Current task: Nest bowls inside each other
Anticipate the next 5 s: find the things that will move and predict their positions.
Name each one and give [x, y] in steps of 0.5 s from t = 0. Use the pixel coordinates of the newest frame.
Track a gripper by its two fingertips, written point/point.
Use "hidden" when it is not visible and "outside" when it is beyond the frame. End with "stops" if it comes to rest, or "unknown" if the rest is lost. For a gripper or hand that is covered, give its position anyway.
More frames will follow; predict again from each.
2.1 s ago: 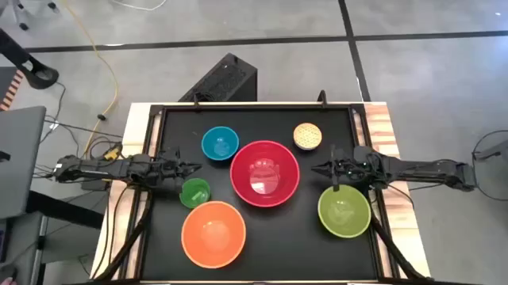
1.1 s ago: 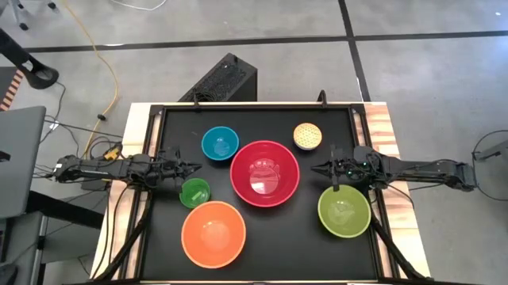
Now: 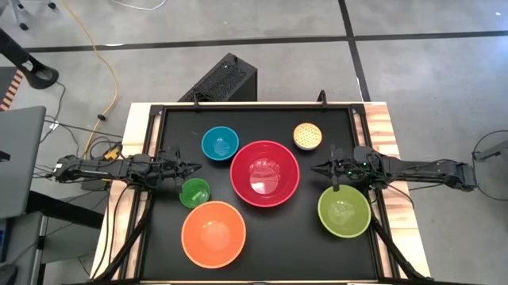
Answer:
orange bowl: [214, 234] [214, 234] [214, 234] [214, 234] [214, 234] [214, 234] [214, 234] [214, 235] [215, 238] [222, 231] [240, 203]
right gripper: [311, 167]/[311, 169] [311, 167]/[311, 169] [311, 167]/[311, 169] [314, 158]/[315, 163] [314, 154]/[316, 167] [268, 206]/[276, 216] [238, 237]/[250, 237] [238, 232]/[249, 233] [240, 235]/[246, 236] [250, 227]/[253, 228] [271, 198]/[274, 198]

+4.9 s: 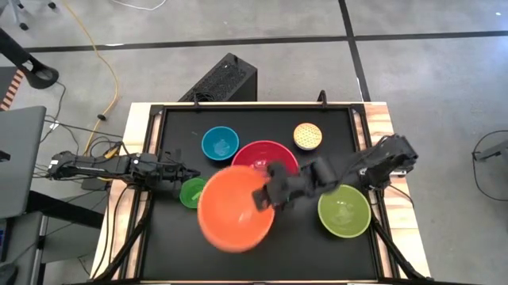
orange bowl: [236, 209] [258, 177] [262, 175] [264, 173] stops
lime green bowl: [344, 211] [344, 211] [344, 211] [344, 211] [344, 211] [344, 211] [344, 211] [344, 211] [343, 213] [329, 215] [288, 208]
right gripper: [268, 205]/[271, 205] [282, 167]/[285, 165] [284, 163]/[286, 162] [283, 162]/[288, 158] [281, 166]/[292, 156] [296, 177]/[297, 164] [335, 203]/[325, 192] [336, 203]/[325, 194] [333, 199]/[328, 193] [325, 195]/[324, 192] [300, 189]/[300, 185]

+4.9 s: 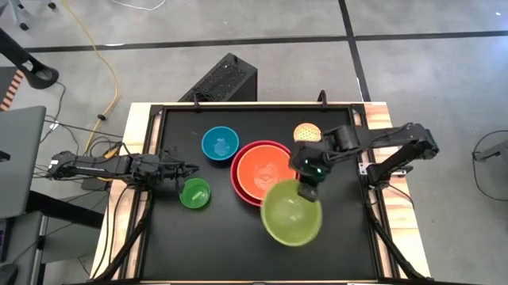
lime green bowl: [291, 212] [266, 182] [258, 169] [265, 169] stops
blue bowl: [220, 143] [220, 143] [220, 143] [220, 143] [220, 143] [220, 143] [220, 143] [220, 143] [220, 144] [221, 145] [219, 120]
right gripper: [302, 192]/[302, 188] [283, 169]/[285, 167] [277, 159]/[279, 156] [282, 157]/[284, 155] [281, 160]/[285, 157] [278, 161]/[288, 154] [256, 159]/[266, 151] [237, 148]/[246, 142] [232, 140]/[240, 135] [233, 140]/[237, 138] [235, 115]/[237, 113]

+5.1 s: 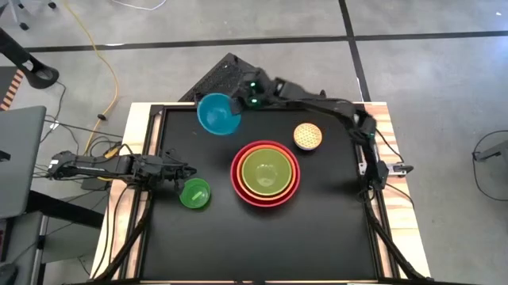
blue bowl: [219, 114] [258, 159] [261, 168] [264, 171] stops
small patterned cream bowl: [307, 136] [307, 136] [307, 136] [307, 136] [307, 136] [307, 136] [307, 136] [304, 134] [298, 130] [292, 125] [282, 138]
right gripper: [235, 109]/[237, 108] [273, 150]/[275, 148] [276, 162]/[278, 159] [276, 165]/[279, 162] [272, 167]/[282, 160] [278, 155]/[288, 147] [302, 134]/[310, 126] [306, 130]/[312, 123] [303, 126]/[307, 121] [300, 121]/[303, 118] [290, 134]/[293, 132]

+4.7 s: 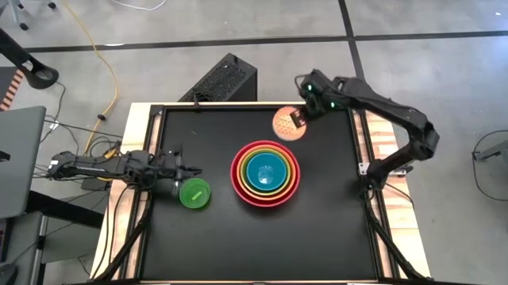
small patterned cream bowl: [290, 123] [275, 150] [265, 168] stops
right gripper: [298, 120]/[301, 117] [283, 147]/[285, 145] [273, 165]/[275, 163] [272, 165]/[275, 162] [274, 165]/[276, 163] [273, 167]/[278, 163] [265, 166]/[275, 159] [231, 172]/[235, 176] [201, 189]/[204, 201] [197, 196]/[203, 208] [201, 198]/[204, 203]

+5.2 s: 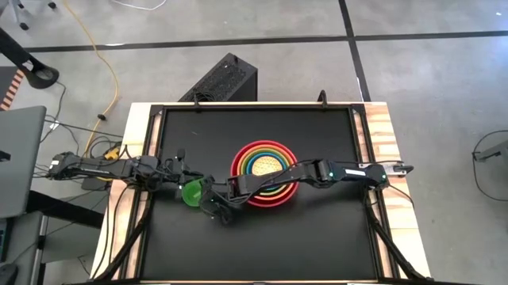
small translucent green bowl: [197, 192] [198, 198] [228, 186] [242, 180] [253, 175] [264, 169] stops
right gripper: [203, 199]/[205, 201] [203, 205]/[205, 207] [234, 193]/[235, 196] [248, 187]/[250, 189] [260, 182]/[262, 184] [272, 176]/[274, 179] [272, 172]/[276, 181] [270, 172]/[275, 184] [296, 172]/[297, 181] [314, 177]/[315, 183] [315, 170]/[317, 177]

